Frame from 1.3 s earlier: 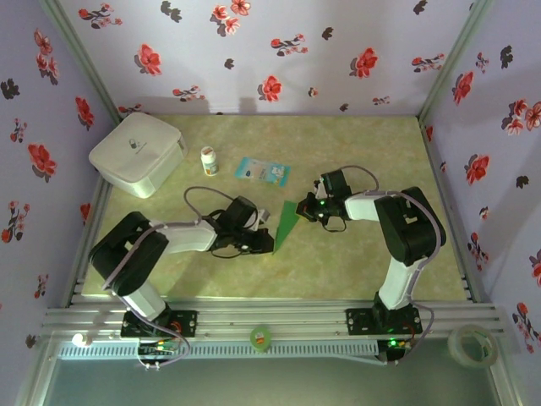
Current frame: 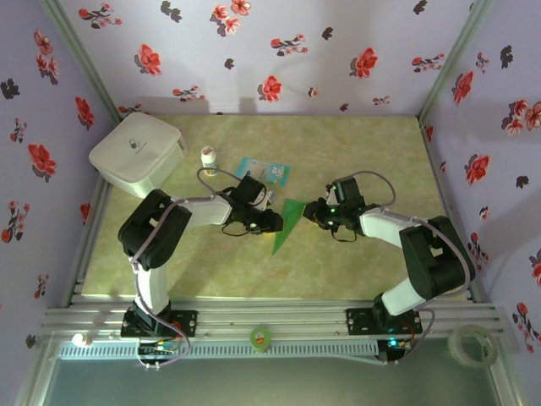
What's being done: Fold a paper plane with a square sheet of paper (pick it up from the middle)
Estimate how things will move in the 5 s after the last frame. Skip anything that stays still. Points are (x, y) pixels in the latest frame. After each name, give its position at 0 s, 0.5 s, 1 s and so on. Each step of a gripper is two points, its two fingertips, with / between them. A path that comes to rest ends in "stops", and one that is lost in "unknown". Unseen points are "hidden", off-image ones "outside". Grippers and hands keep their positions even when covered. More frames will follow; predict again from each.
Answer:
green paper plane: (288, 221) (288, 220) (280, 218) (268, 217) (270, 219) stops
robot's left gripper: (276, 231)/(283, 229) (280, 232)/(284, 231) (274, 223)/(275, 223) (263, 228)/(264, 228) (264, 228)/(266, 228) (265, 231)/(269, 231) (269, 233)/(273, 233) (266, 234)/(268, 235) (265, 233)/(271, 234) (267, 233)/(275, 233) (265, 227)/(275, 228)
robot's right gripper: (304, 214)/(309, 217) (303, 214)/(308, 217) (305, 212)/(309, 215) (304, 212)/(309, 215) (304, 213)/(309, 216) (304, 215)/(309, 218) (304, 215)/(308, 219) (305, 217)/(309, 220) (308, 217)/(313, 220) (318, 216)/(324, 219) (323, 212)/(330, 215)

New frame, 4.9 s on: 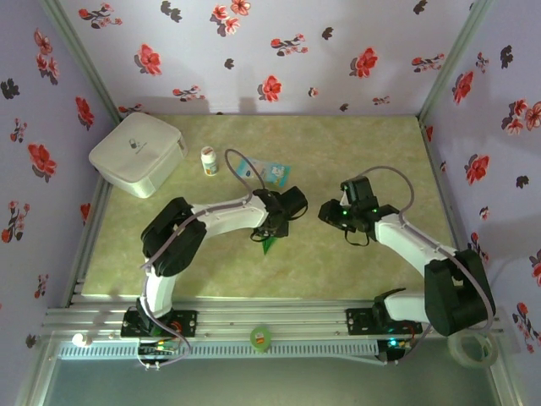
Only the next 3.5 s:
robot's left gripper: (265, 229)/(275, 229) (260, 211)/(273, 210) (232, 214)/(245, 211) (234, 216)/(246, 212) (233, 216)/(246, 213) (213, 207)/(230, 203) (144, 201)/(176, 194) (147, 195)/(176, 192)
robot's right gripper: (322, 214)/(329, 217) (323, 208)/(331, 212) (291, 214)/(298, 219) (288, 214)/(288, 214) (289, 217)/(290, 217) (318, 190)/(334, 194) (370, 186)/(400, 192) (367, 190)/(395, 196)

